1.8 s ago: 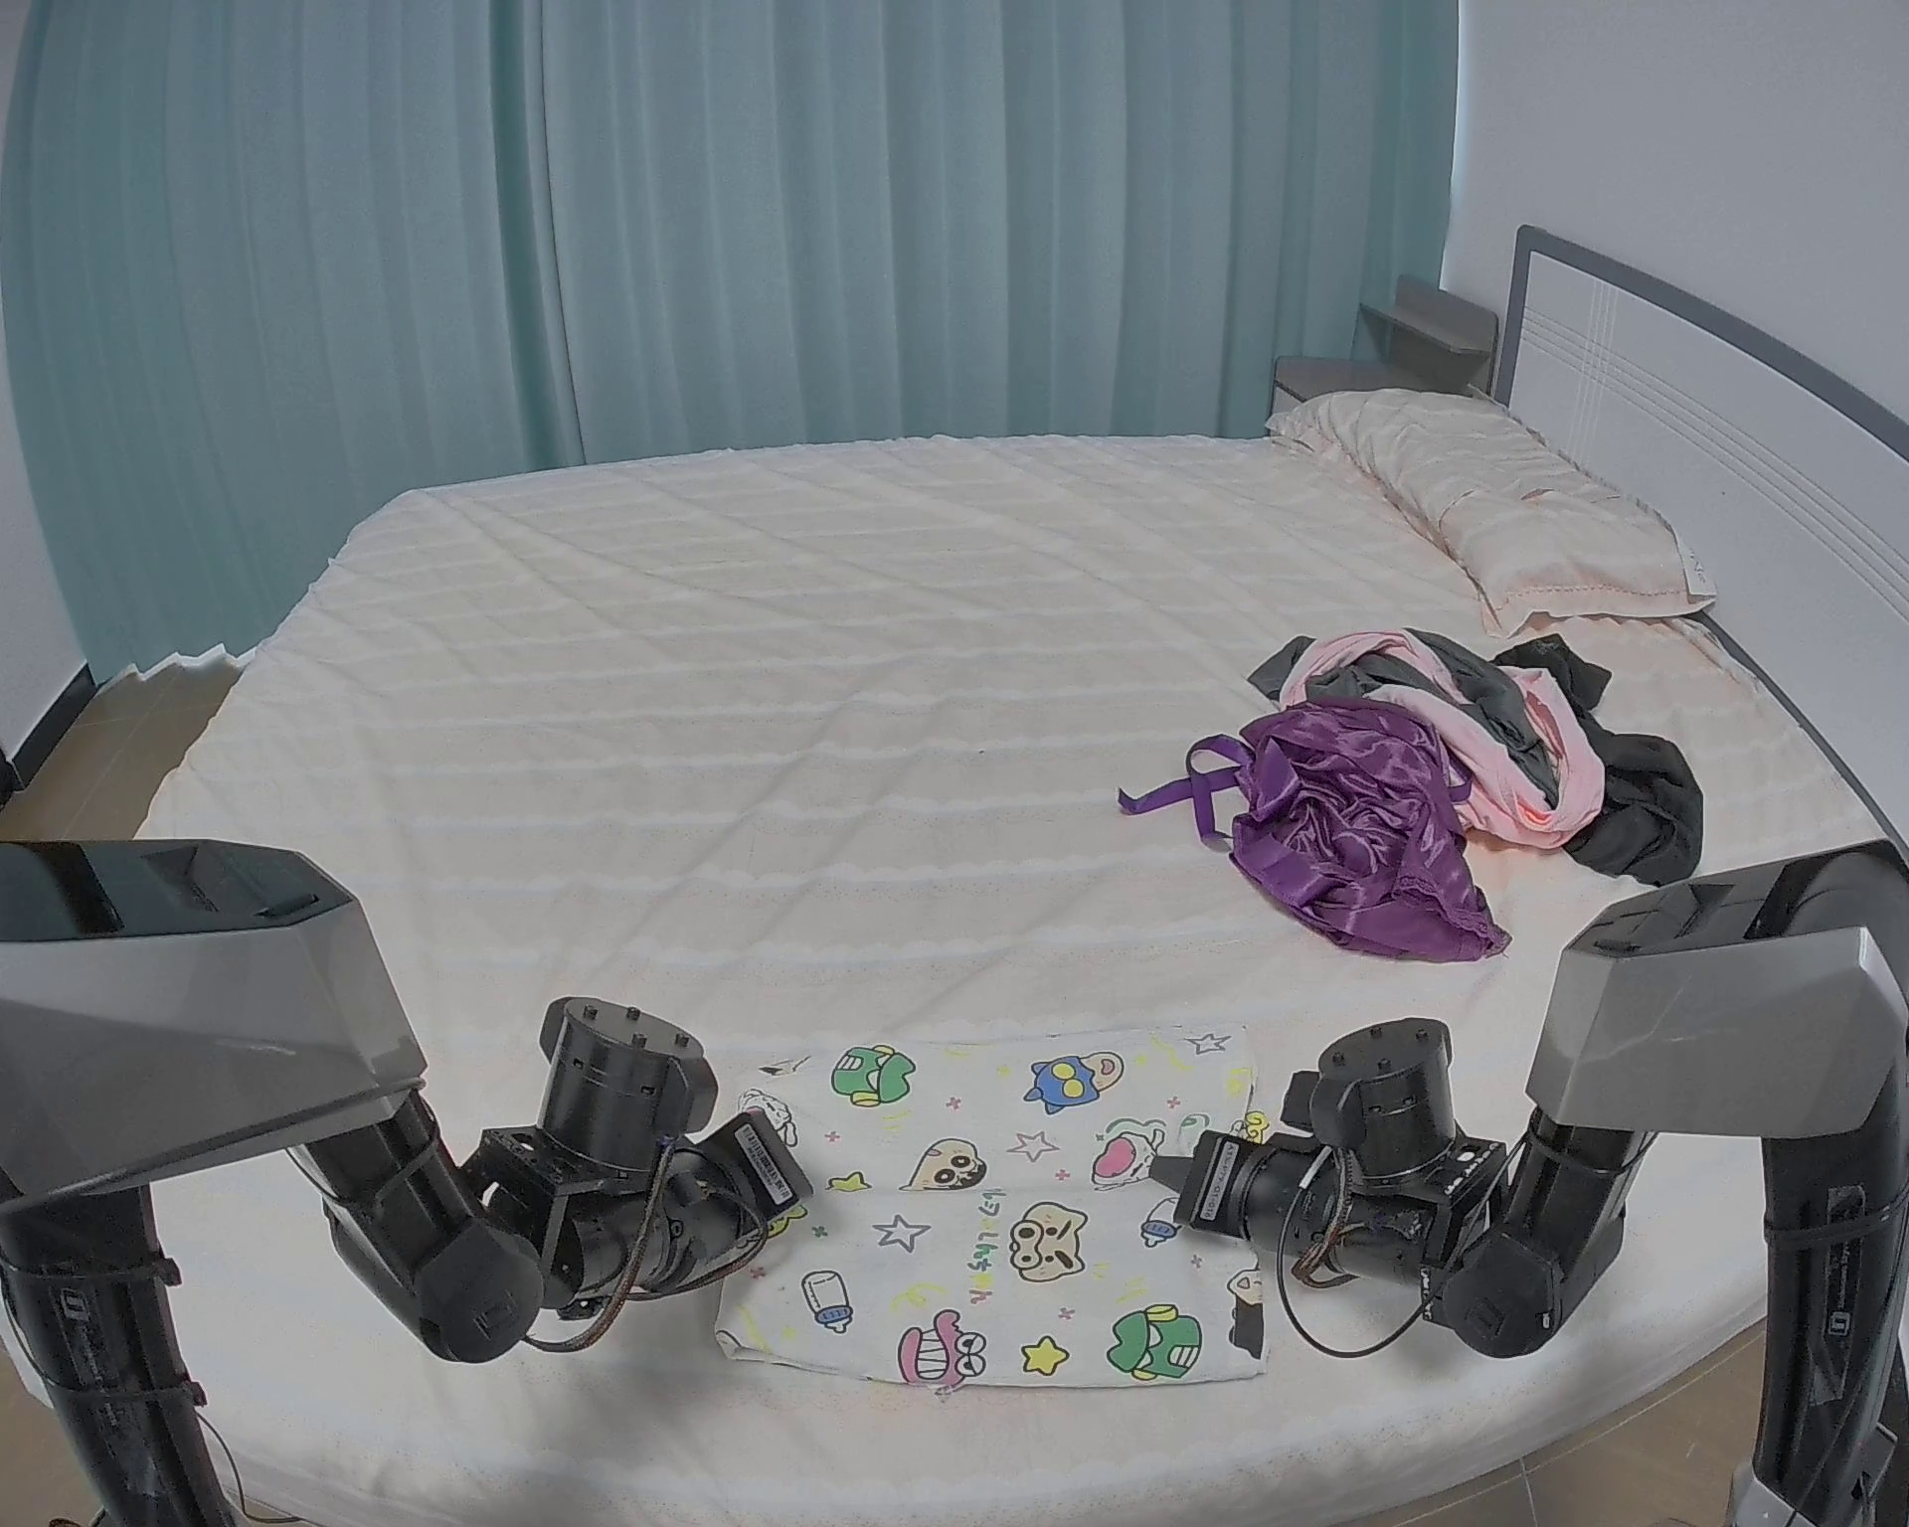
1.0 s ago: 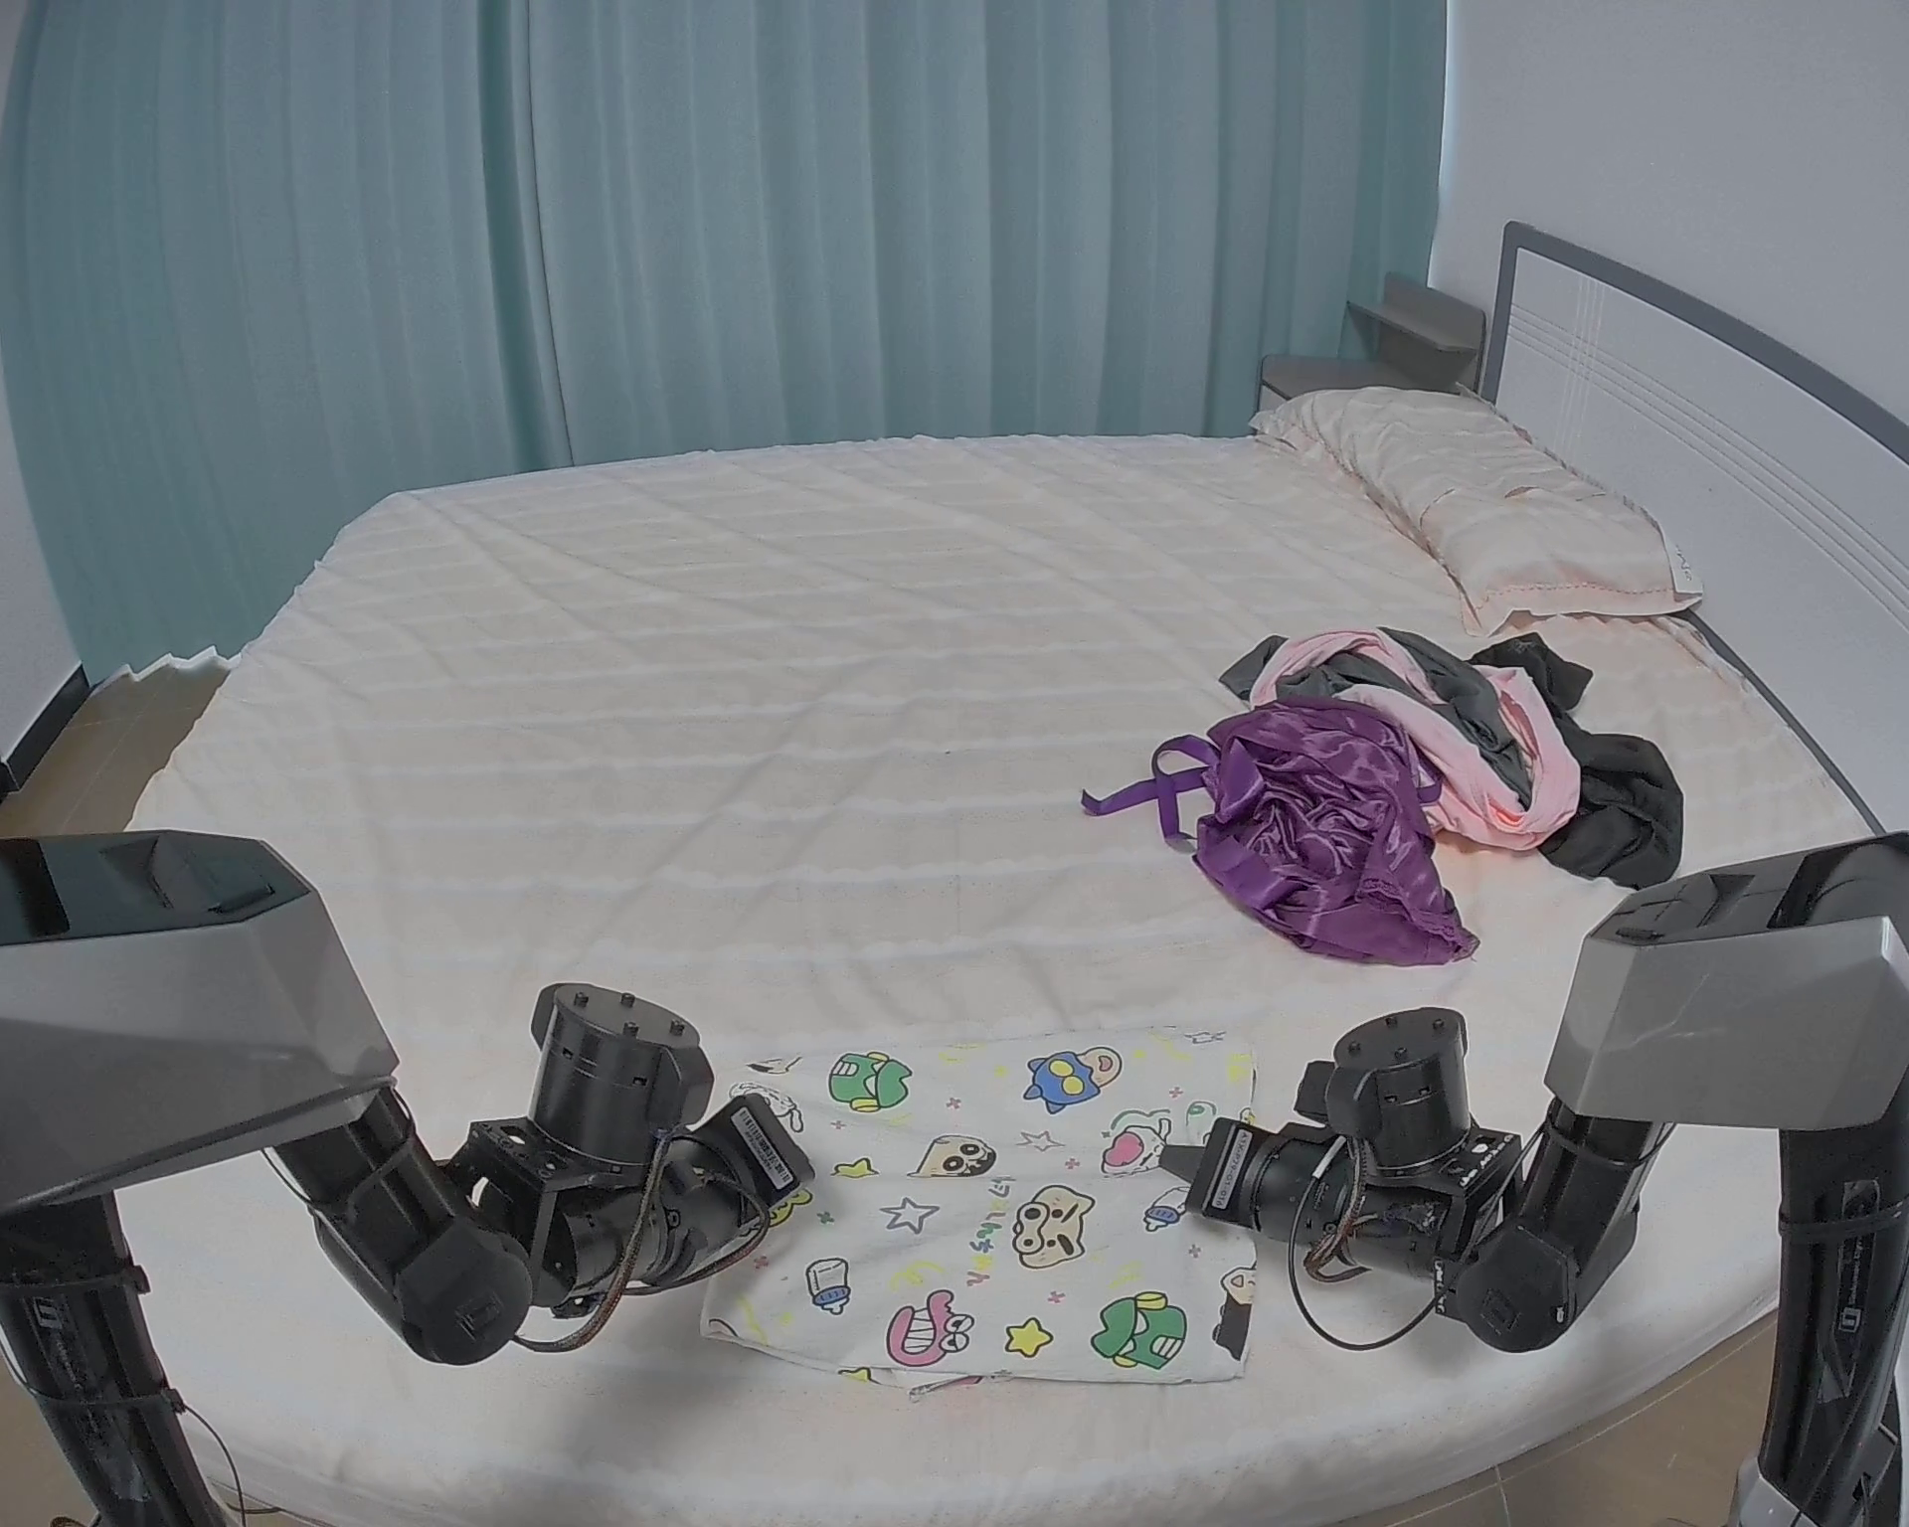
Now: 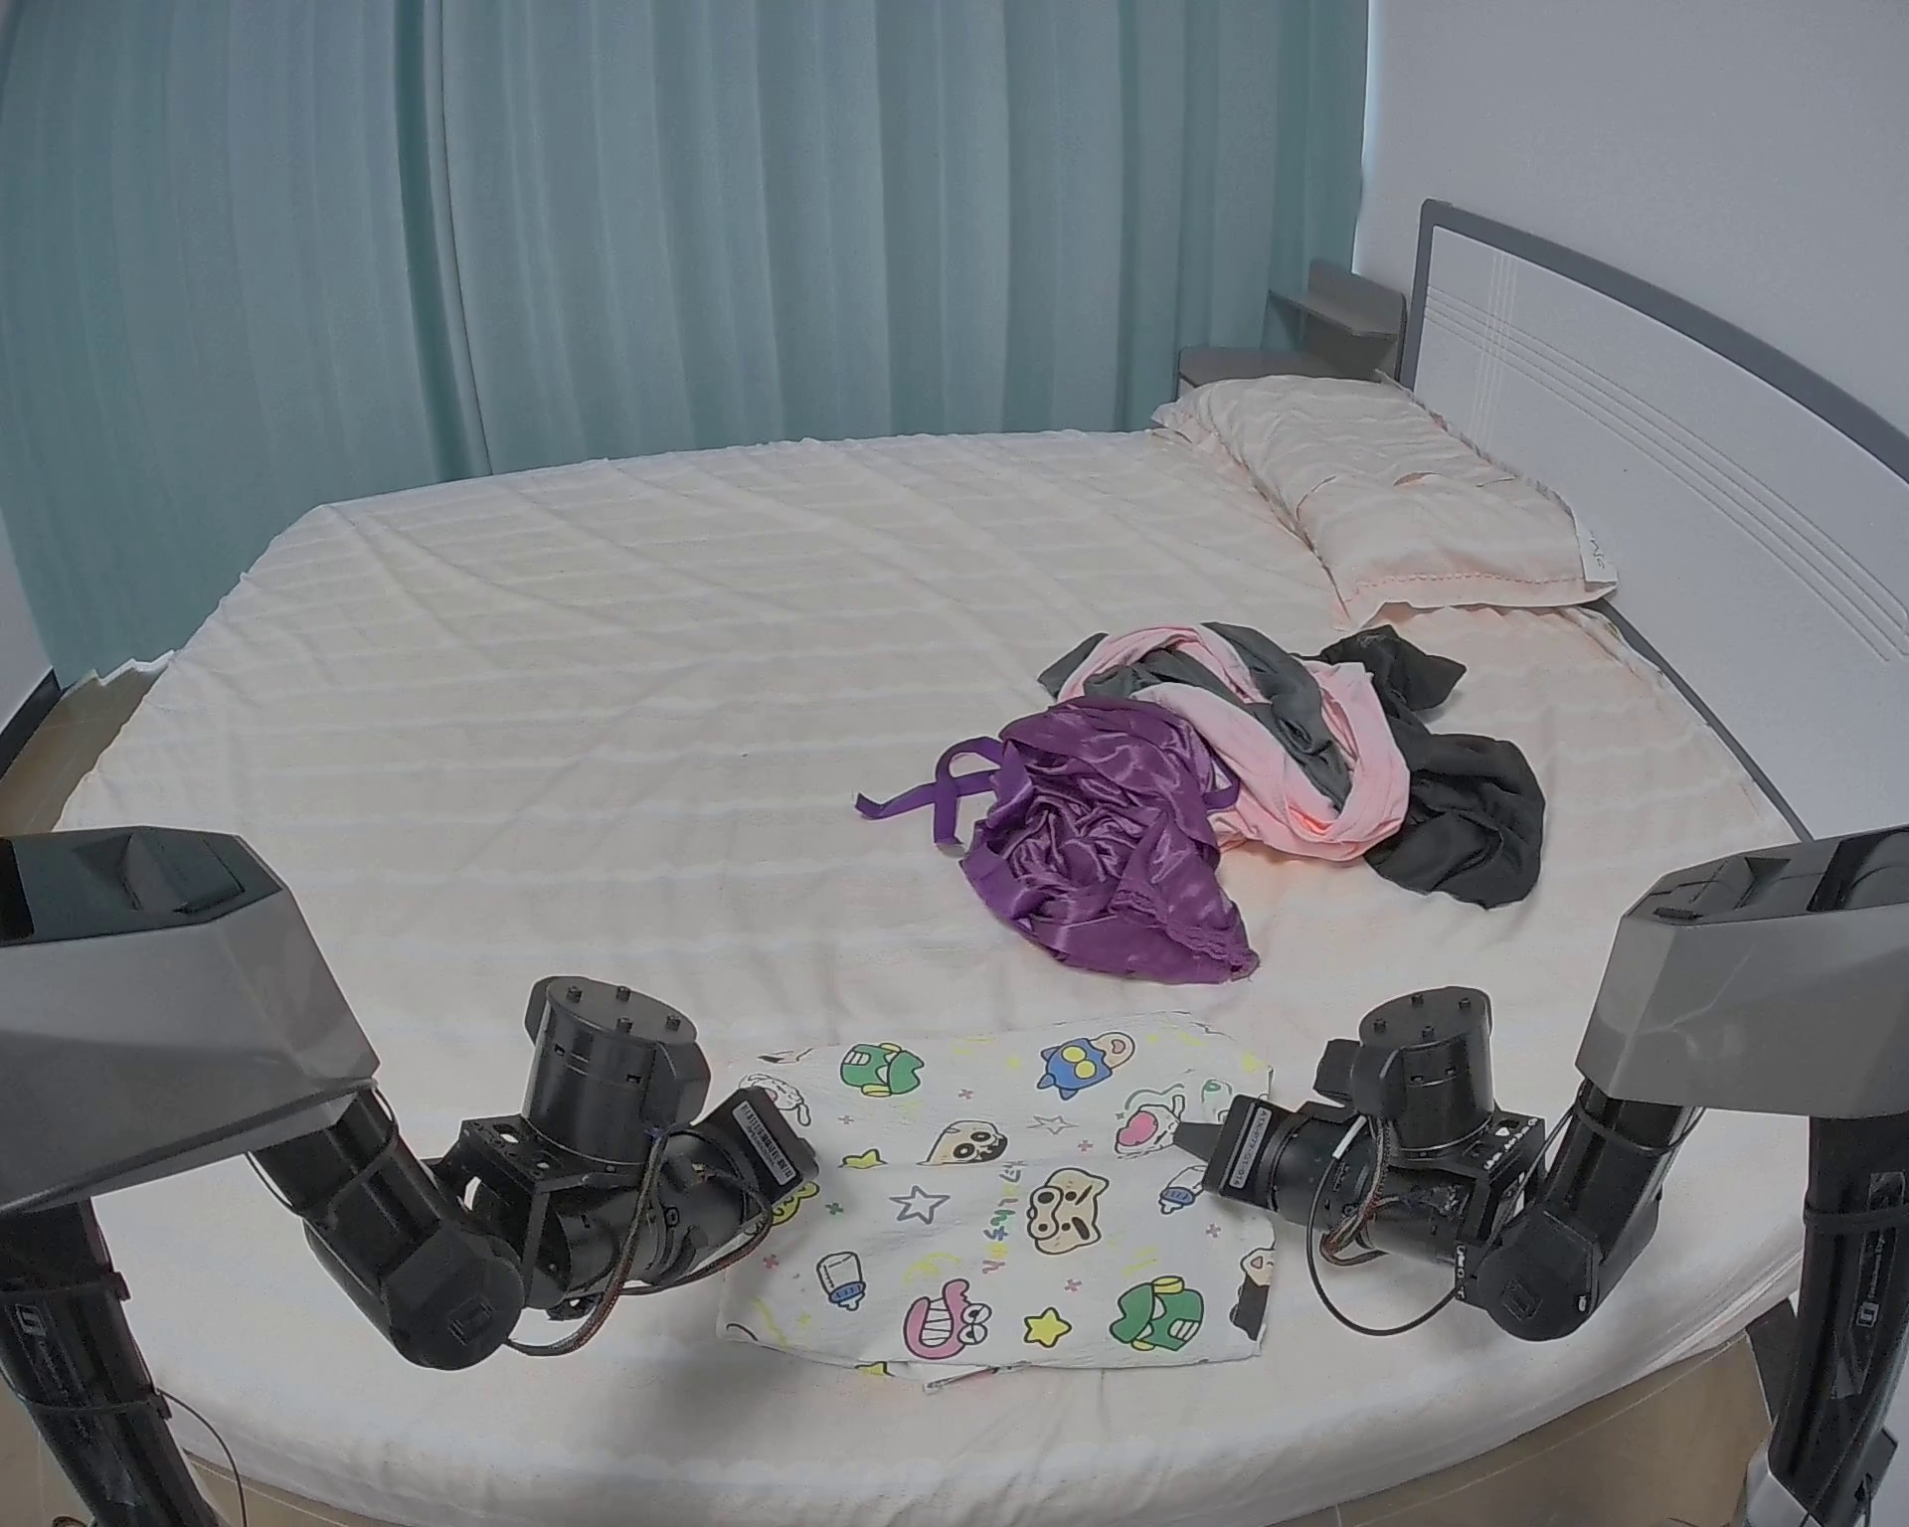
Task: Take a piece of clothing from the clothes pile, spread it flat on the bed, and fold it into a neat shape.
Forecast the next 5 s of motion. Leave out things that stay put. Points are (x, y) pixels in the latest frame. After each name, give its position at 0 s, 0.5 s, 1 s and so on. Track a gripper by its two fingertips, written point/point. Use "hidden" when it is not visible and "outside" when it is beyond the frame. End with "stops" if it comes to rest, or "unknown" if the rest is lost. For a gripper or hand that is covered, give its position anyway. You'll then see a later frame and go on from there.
white cartoon-print garment: (1002, 1196) (999, 1208) (990, 1229) stops
robot's left gripper: (789, 1156)/(799, 1148) (757, 1197)/(814, 1153) (673, 1233)/(778, 1144) (662, 1232)/(761, 1140) (663, 1233)/(762, 1141) (681, 1207)/(772, 1102) (761, 1212)/(860, 1106) (764, 1268)/(870, 1176) (748, 1258)/(853, 1162) stops
robot's right gripper: (1192, 1125)/(1200, 1128) (1189, 1129)/(1206, 1135) (1207, 1188)/(1312, 1209) (1184, 1329)/(1278, 1310) (1251, 1358)/(1257, 1356) (1252, 1373)/(1299, 1356) (1216, 1380)/(1322, 1341) (1222, 1348)/(1328, 1312) (1196, 1134)/(1294, 1132) (1129, 1023)/(1224, 1055) (1129, 1044)/(1189, 1063)

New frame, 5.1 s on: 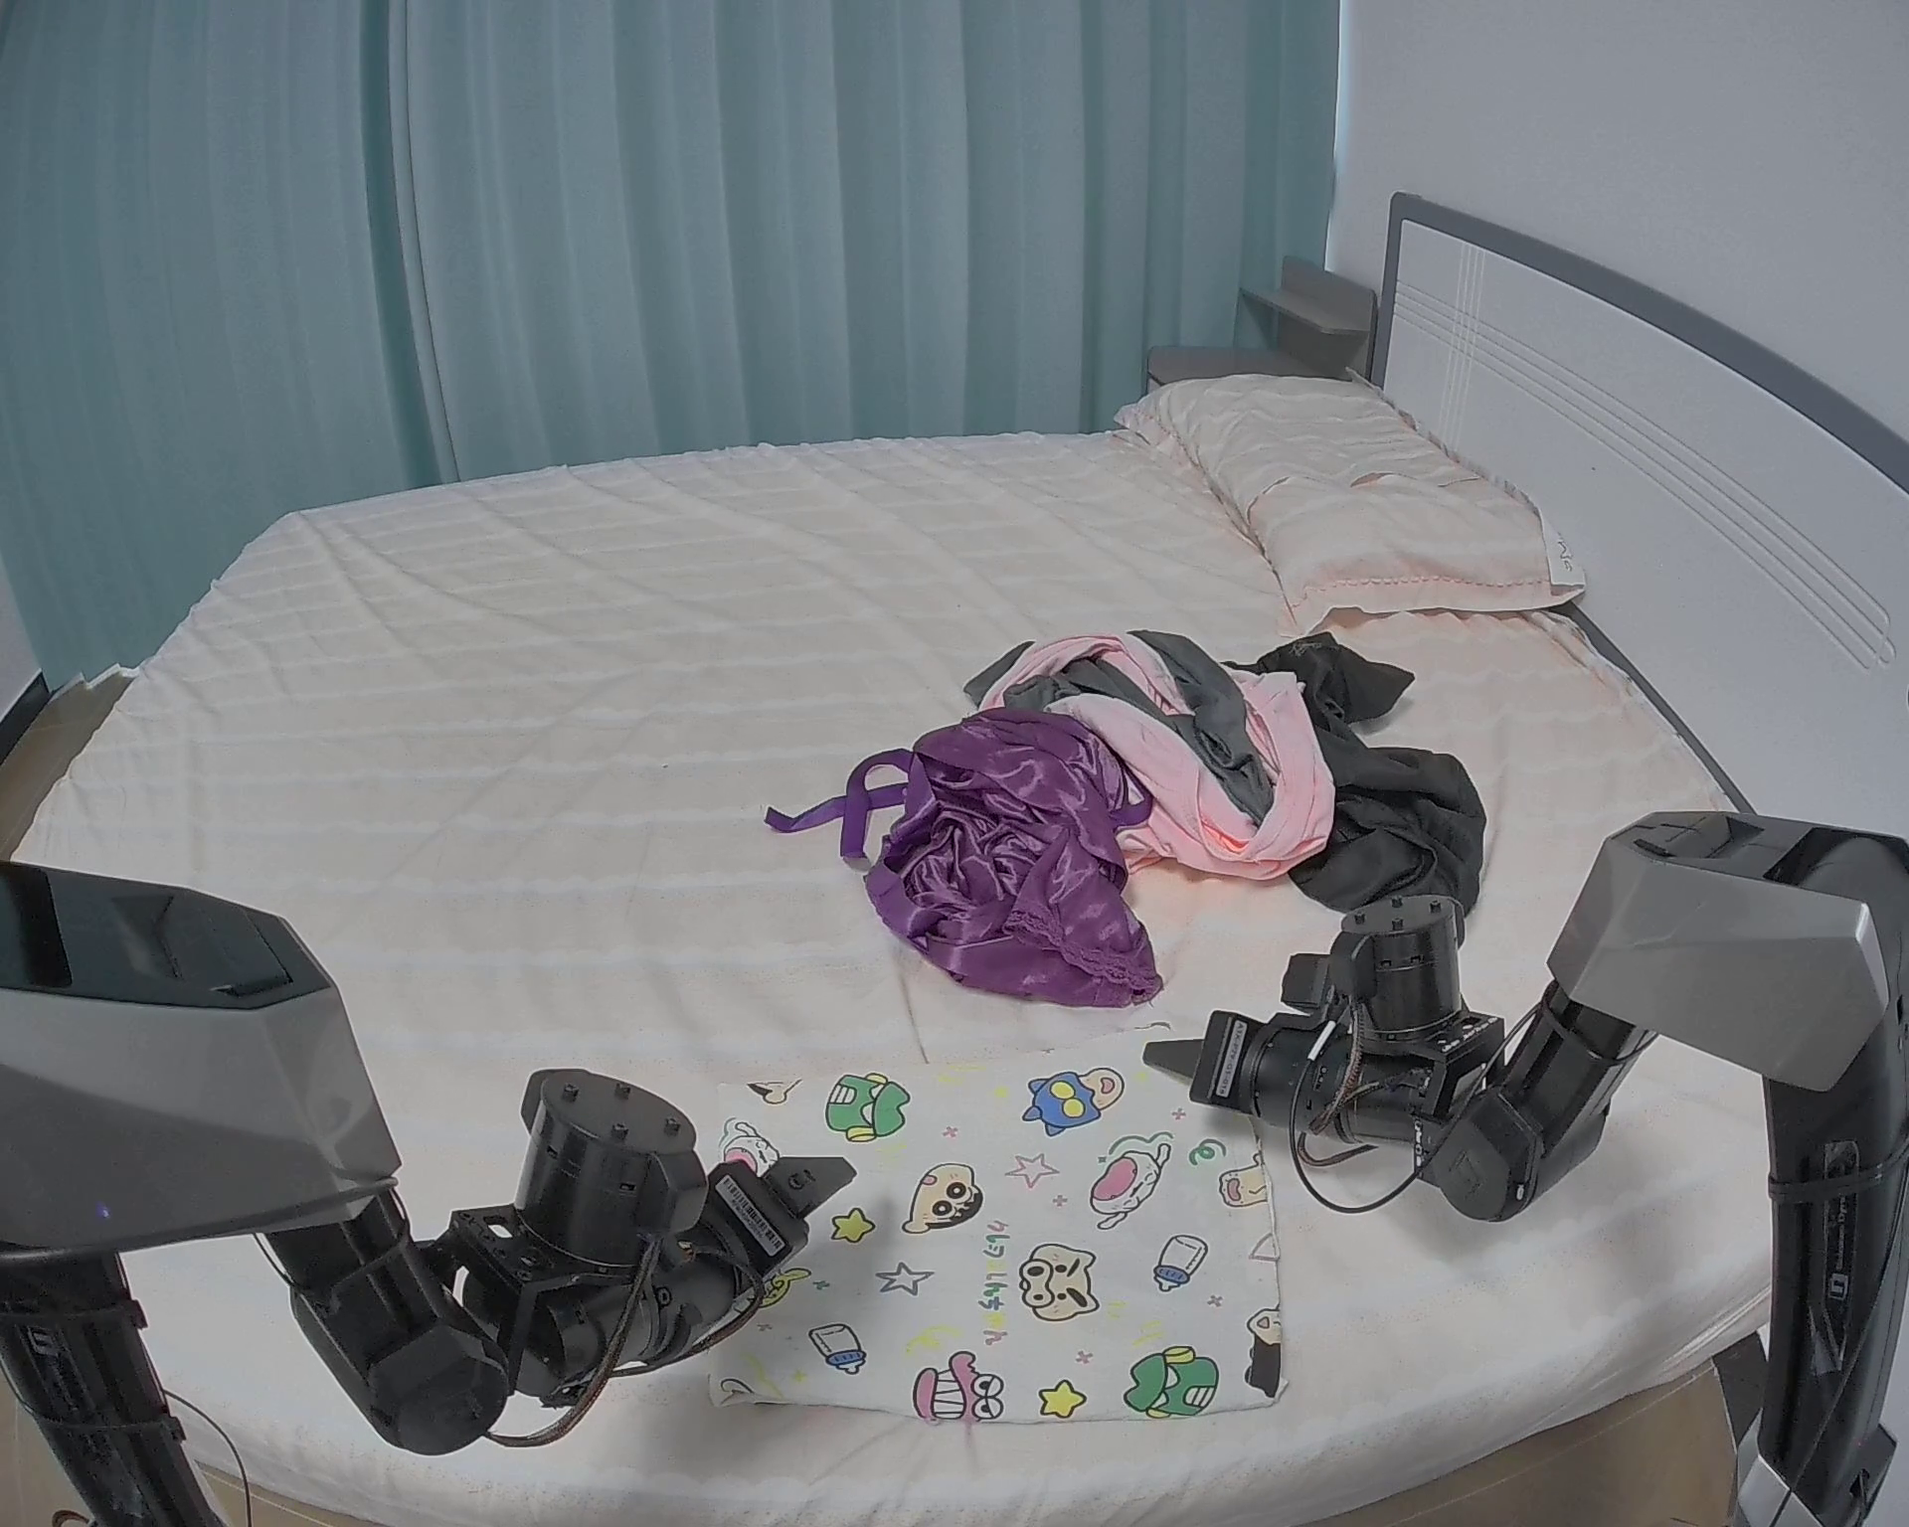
robot's left gripper: (739, 1267)/(843, 1172) (739, 1270)/(844, 1176) (739, 1272)/(845, 1178) (737, 1268)/(842, 1173) (734, 1262)/(838, 1164) (734, 1261)/(837, 1164) (734, 1260)/(838, 1164) (716, 1239)/(818, 1140) (532, 1043)/(646, 955) (199, 997)/(308, 922) (5, 1131)/(103, 1093)
robot's right gripper: (1151, 1049)/(1172, 1055) (1177, 1034)/(1182, 1036) (1189, 1031)/(1201, 1036) (1184, 1049)/(1276, 1089) (1188, 1271)/(1292, 1280) (1244, 1334)/(1250, 1334) (1278, 1337)/(1283, 1337) (1243, 1310)/(1346, 1309) (1404, 1107)/(1501, 1112) (1634, 1098)/(1714, 1079) (1788, 1198)/(1862, 1162)

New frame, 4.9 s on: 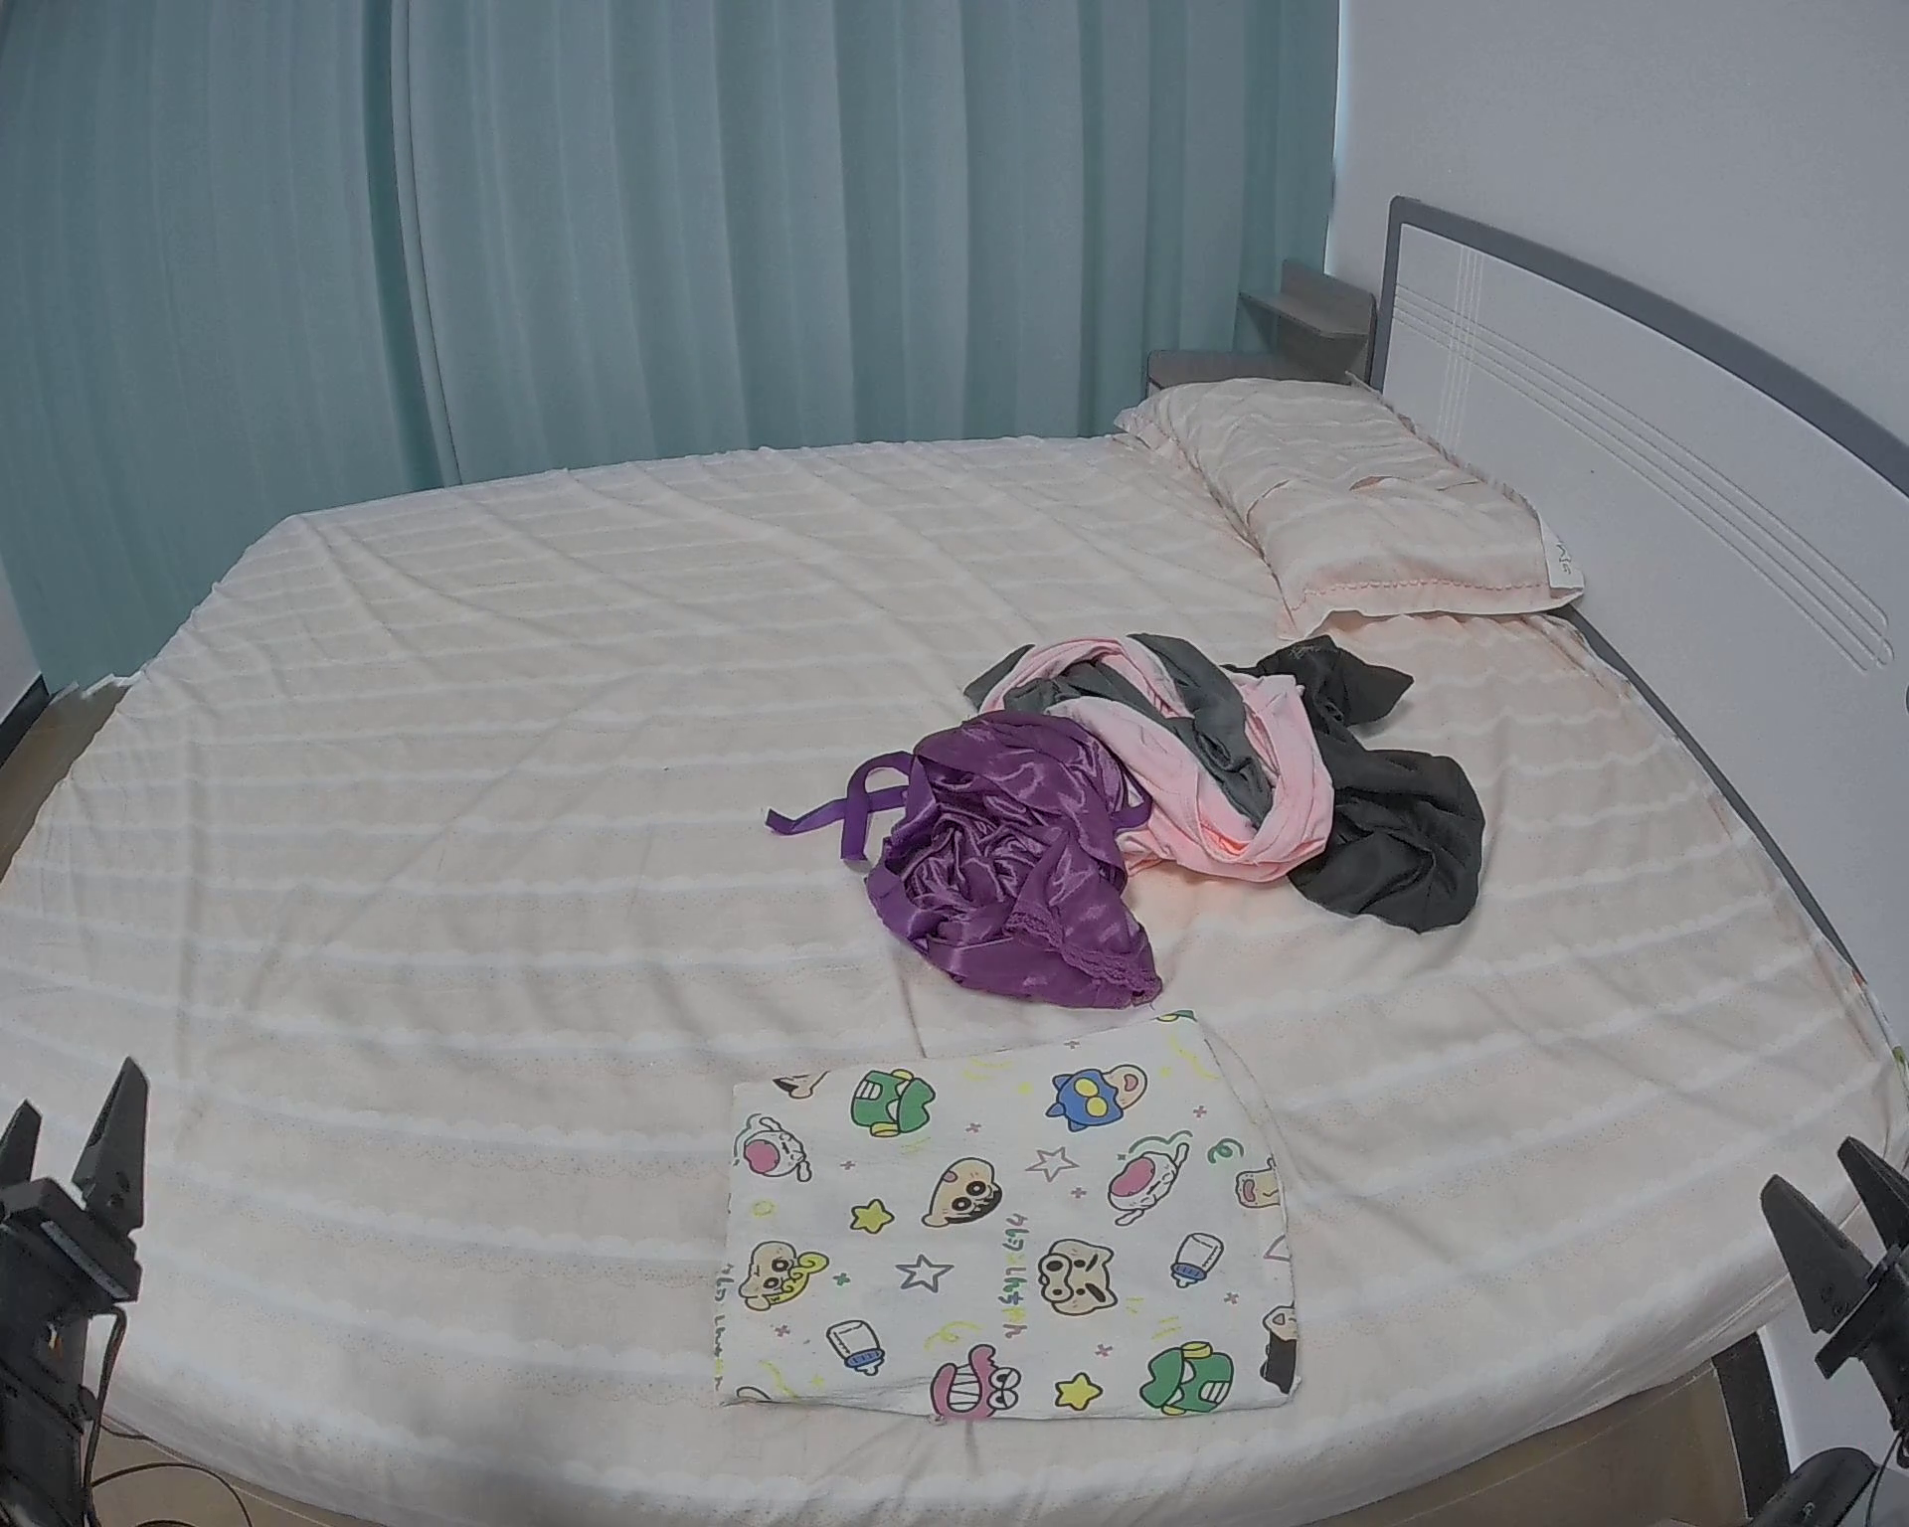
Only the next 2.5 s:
robot's left gripper: (38, 1111)/(140, 1070) outside/(31, 1174) outside/(51, 1239) (34, 1240)/(160, 1289) (70, 1257)/(204, 1326) (51, 1255)/(180, 1308)
robot's right gripper: (1770, 1178)/(1841, 1145) (1816, 1244)/(1904, 1198) (1773, 1307)/(1880, 1231) (1776, 1305)/(1881, 1228) stops

